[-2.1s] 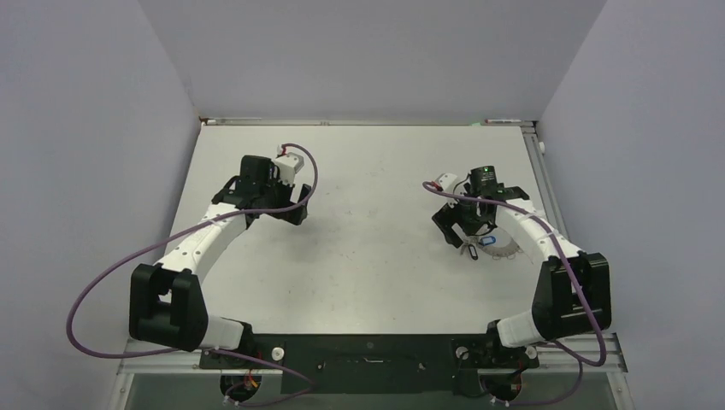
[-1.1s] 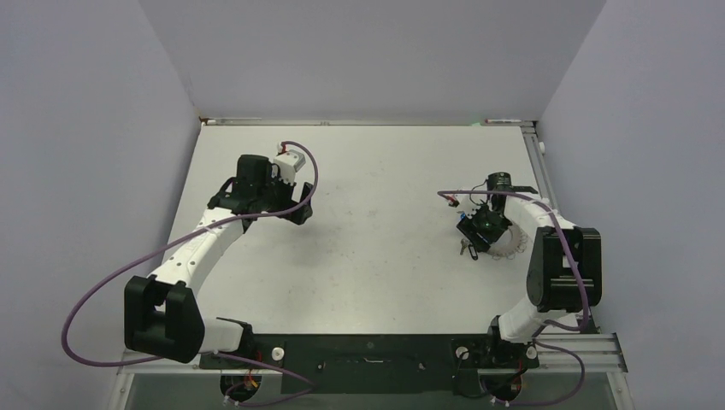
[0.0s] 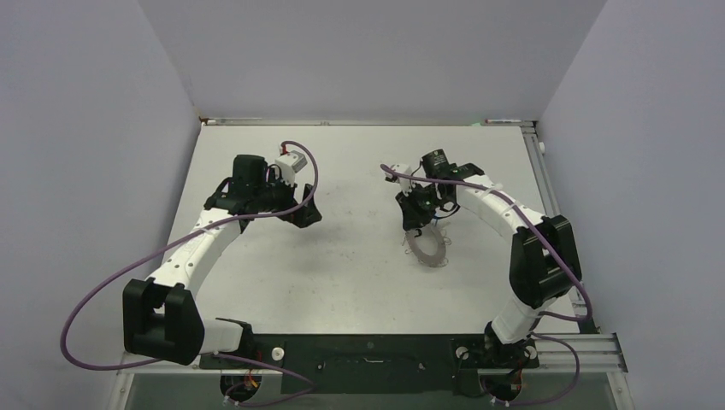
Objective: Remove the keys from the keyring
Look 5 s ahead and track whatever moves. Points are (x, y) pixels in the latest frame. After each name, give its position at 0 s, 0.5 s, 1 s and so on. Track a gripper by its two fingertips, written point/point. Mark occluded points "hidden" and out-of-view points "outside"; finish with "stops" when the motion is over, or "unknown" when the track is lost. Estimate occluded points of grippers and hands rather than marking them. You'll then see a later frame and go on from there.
large flat metal keyring: (426, 242) (392, 241) (367, 252) (358, 259) (351, 261) (352, 261) (352, 253) (343, 217) (332, 197) (330, 198) (343, 193)
key with black tag: (416, 233) (375, 232) (358, 243) (349, 249) (342, 252) hidden (332, 256) (319, 229) (310, 219) (307, 221) (331, 226)
key with blue tag: (434, 223) (386, 230) (353, 240) (352, 246) (348, 253) (342, 252) (333, 258) (306, 238) (304, 232) (305, 233) (333, 230)
key with blue tag: hidden hidden hidden hidden hidden hidden hidden hidden (316, 195) (313, 200) (330, 226)
robot's left gripper: (297, 204)/(321, 217) (304, 201)/(325, 220) (317, 204)/(329, 233) (333, 211)/(336, 245) (342, 219)/(342, 252) (348, 239)/(346, 255) (344, 243)/(344, 249) (326, 208)/(327, 211) (314, 188)/(314, 190) (310, 185)/(310, 187) (299, 184)/(308, 192)
robot's right gripper: (404, 228)/(405, 227) (378, 224)/(379, 222) (361, 232)/(361, 229) (350, 239)/(350, 236) (343, 240)/(342, 237) (340, 242)/(340, 239) (348, 233)/(348, 212) (369, 213)/(378, 192) (348, 205)/(353, 186) (337, 200)/(337, 195) (347, 191)/(348, 189)

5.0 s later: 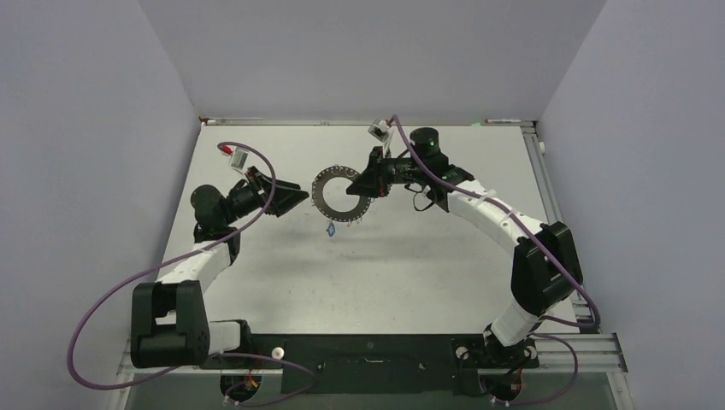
large flat metal keyring: (341, 194) (366, 203) (368, 219) (358, 226) (358, 230) (358, 232) (359, 233) (365, 228) (369, 231) (358, 236) (339, 241)
key with black tag: (331, 227) (341, 233) (346, 249) (343, 245) (341, 253) (341, 255) (340, 256) (341, 255) (355, 253) (333, 260) (303, 265)
key with blue tag: (331, 230) (371, 237) (377, 250) (363, 251) (373, 258) (371, 257) (370, 257) (367, 257) (382, 255) (354, 264) (315, 268)
key with blue tag: (330, 229) (337, 213) (344, 234) (342, 243) (341, 253) (341, 255) (338, 253) (332, 241) (328, 233) (325, 236) (324, 244)
robot's left gripper: (299, 185)/(308, 192) (270, 173)/(295, 187) (314, 215)/(324, 241) (328, 223)/(332, 242) (332, 235)/(333, 246) (334, 239)/(335, 251) (334, 246)/(335, 253) (334, 244)/(334, 246) (327, 235)/(327, 237) (325, 237)/(326, 239) (328, 247)/(329, 248)
robot's right gripper: (346, 191)/(347, 190) (374, 200)/(376, 197) (365, 218)/(366, 214) (359, 224)/(359, 220) (359, 228)/(359, 224) (358, 230)/(358, 226) (358, 231)/(358, 227) (361, 227)/(361, 223) (373, 230)/(373, 226) (365, 230)/(366, 225) (361, 233)/(365, 219)

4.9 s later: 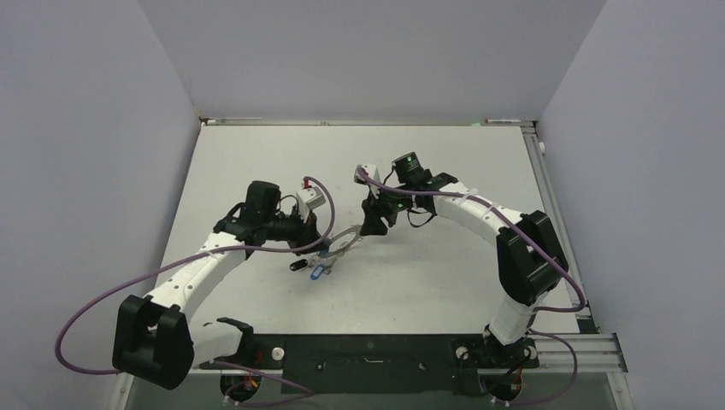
large flat metal keyring: (340, 242) (334, 240) (329, 259) (333, 250) (333, 256) (332, 254) (327, 257) (325, 259) (328, 255) (324, 229) (328, 238)
key with black tag: (299, 265) (321, 264) (329, 274) (313, 260) (309, 266) (312, 269) (310, 273) (307, 272) (306, 264) hidden (310, 259)
key with blue tag: (317, 272) (309, 259) (324, 279) (316, 270) (315, 271) (317, 276) (309, 280) (304, 279) (317, 273) hidden (323, 265)
key with blue tag: (324, 242) (323, 250) (327, 245) (325, 244) (325, 247) (321, 251) (315, 250) (315, 246) (317, 237) (316, 223) (316, 228)
robot's left gripper: (327, 245)/(328, 247) (325, 247)/(326, 247) (327, 241)/(327, 241) (327, 240)/(327, 240) (326, 245)/(326, 244) (325, 247)/(326, 247) (313, 247)/(314, 248) (312, 241)/(313, 240) (317, 234)/(317, 233) (315, 220)/(314, 218) (315, 224)/(314, 222)
robot's right gripper: (361, 233)/(365, 221) (363, 227)/(368, 208) (351, 237)/(355, 220) (340, 239)/(343, 224) (342, 241)/(344, 221) (349, 240)/(351, 222) (349, 237)/(352, 221) (342, 239)/(344, 224) (336, 233)/(339, 219) (328, 225)/(331, 212) (330, 232)/(333, 215)

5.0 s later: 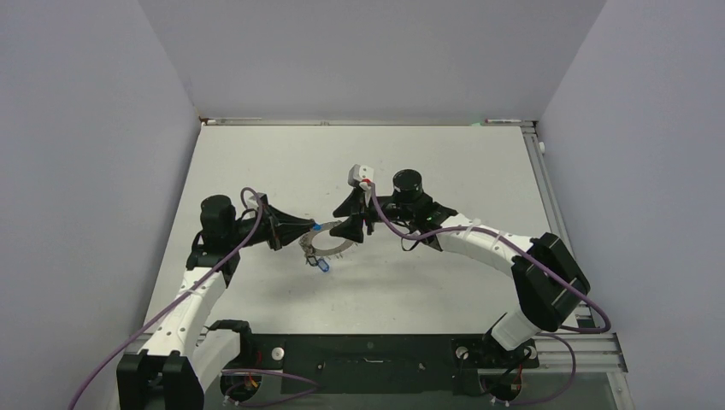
large flat metal keyring: (328, 238) (312, 251) (323, 273) (313, 227) (298, 263) (289, 255) (289, 243) (302, 247) (320, 242) (322, 242) (317, 258)
key with black tag: (312, 259) (288, 256) (302, 277) (294, 242) (274, 289) hidden hidden hidden (339, 257) (331, 272) (337, 278)
key with blue tag: (323, 265) hidden (308, 277) (294, 253) (285, 301) (273, 282) hidden hidden (338, 259) (329, 271) (330, 295)
key with blue tag: (316, 228) (316, 236) (317, 263) (303, 231) hidden hidden hidden hidden (302, 221) (310, 224) (311, 227)
robot's left gripper: (315, 224)/(314, 222) (316, 231)/(316, 229) (317, 259)/(317, 257) (303, 226)/(304, 225) (290, 244)/(291, 245) (271, 236)/(272, 238) (271, 204)/(271, 206) (292, 207)/(292, 209) (301, 216)/(301, 218) (309, 220)/(309, 222) (311, 222)/(311, 225)
robot's right gripper: (330, 231)/(333, 214) (340, 237)/(342, 220) (353, 235)/(355, 218) (355, 234)/(359, 217) (359, 231)/(363, 215) (360, 226)/(365, 211) (358, 221)/(363, 206) (351, 221)/(355, 204) (343, 225)/(346, 206) (335, 229)/(335, 209) (321, 239)/(318, 219)

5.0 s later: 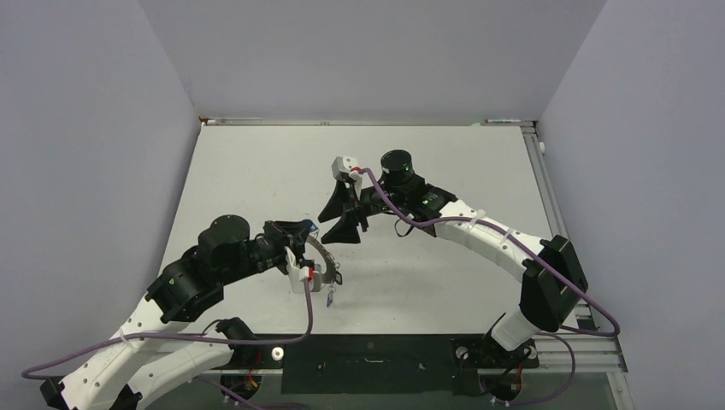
key with black tag: (338, 279) (331, 283) (327, 280) (338, 268) (333, 272) (330, 274) (340, 254) (339, 259) (337, 265) (335, 270) (338, 271)
key with blue tag: (330, 297) (323, 288) (320, 288) (335, 280) (331, 287) (333, 276) (348, 254) (344, 261) (340, 269) (336, 276) (339, 278)
robot's right gripper: (321, 240)/(317, 220) (316, 245)/(312, 228) (314, 240)/(312, 232) (313, 239)/(309, 229) (314, 246)/(310, 232) (314, 245)/(311, 236) (314, 245)/(309, 233) (317, 251)/(313, 240) (323, 255)/(318, 244) (321, 248)/(315, 230) (317, 257)/(310, 239)

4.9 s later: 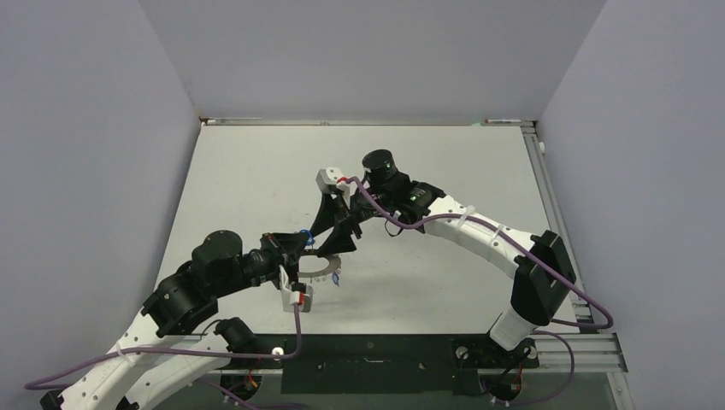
large flat metal keyring: (314, 265) (318, 266) (319, 266) (319, 266) (319, 271) (322, 271) (324, 272) (324, 274) (322, 277) (321, 256) (319, 256)
key with black tag: (335, 272) (344, 269) (345, 270) (336, 279) (330, 288) (333, 293) (339, 289) (342, 285) (335, 293) (324, 285) (328, 282)
key with blue tag: (335, 279) (348, 275) (349, 276) (337, 287) (328, 300) (332, 304) (337, 299) (341, 301) (333, 306) (318, 287) (321, 289)
robot's right gripper: (316, 253)/(309, 235) (319, 261)/(312, 246) (324, 265)/(317, 250) (329, 270)/(322, 256) (333, 256)/(326, 241) (327, 246)/(322, 232) (322, 261)/(316, 248) (319, 261)/(316, 255) (317, 257)/(316, 254) (320, 246)/(319, 244) (320, 239)/(319, 237)

